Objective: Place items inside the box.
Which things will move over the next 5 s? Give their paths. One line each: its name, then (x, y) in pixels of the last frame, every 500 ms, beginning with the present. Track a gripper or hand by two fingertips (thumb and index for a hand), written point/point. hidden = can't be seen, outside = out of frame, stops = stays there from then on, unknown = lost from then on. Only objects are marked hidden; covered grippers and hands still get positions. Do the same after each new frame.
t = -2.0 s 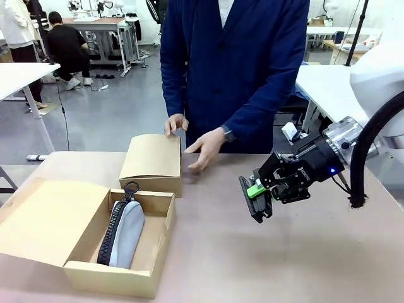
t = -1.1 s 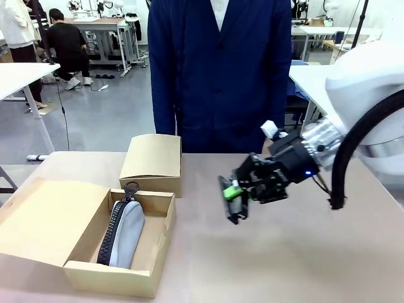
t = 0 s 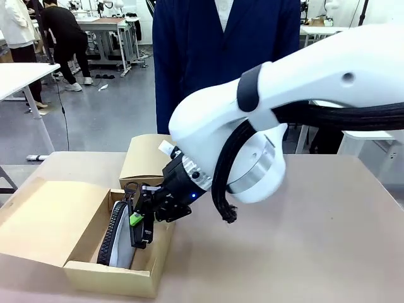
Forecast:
black stapler: (141, 225) (140, 237) (143, 250) stops
robot's left gripper: outside outside outside outside outside outside outside outside outside (19, 121)/(21, 127) (29, 151)/(30, 144)
robot's right gripper: (143, 226)/(132, 222) (155, 223)/(125, 213) (154, 223)/(125, 213) (176, 221)/(145, 211) (300, 214)/(301, 191) (368, 206)/(389, 176) (355, 210)/(377, 180) stops

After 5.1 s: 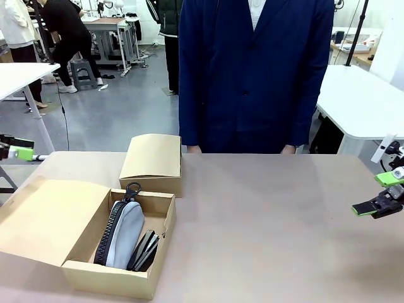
cardboard box with hinged lid: (86, 236) (86, 236) (86, 236) (86, 236) (87, 231) (90, 221) (117, 230) (121, 239) stops
hand on the left: (201, 157)/(196, 165) (203, 157)/(198, 165) (204, 158)/(199, 166) (206, 158)/(201, 166) (210, 159)/(205, 167) (213, 158)/(208, 167) (213, 157)/(208, 165) (215, 155)/(210, 163) (213, 155)/(208, 163) (211, 155)/(206, 163) (209, 155)/(204, 162)
hand on the right: (280, 157)/(284, 165) (282, 157)/(286, 165) (285, 158)/(288, 166) (288, 159)/(291, 167) (293, 160)/(296, 168) (298, 162)/(301, 170) (298, 163)/(301, 171) (296, 160)/(299, 169) (292, 159)/(296, 168) (288, 159)/(292, 167) (285, 158)/(289, 166)
robot's left gripper: (30, 156)/(31, 146) (11, 186)/(16, 165) outside (8, 234)/(17, 212) (23, 232)/(39, 207) (49, 202)/(64, 177) (97, 183)/(105, 161) (141, 203)/(146, 181) (151, 220)/(156, 196) (151, 213)/(156, 189) (135, 184)/(136, 167)

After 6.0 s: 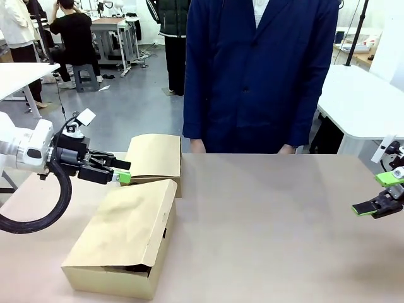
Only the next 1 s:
robot's left gripper: (130, 179)/(130, 166) (110, 174)/(121, 173) (55, 148)/(71, 164)

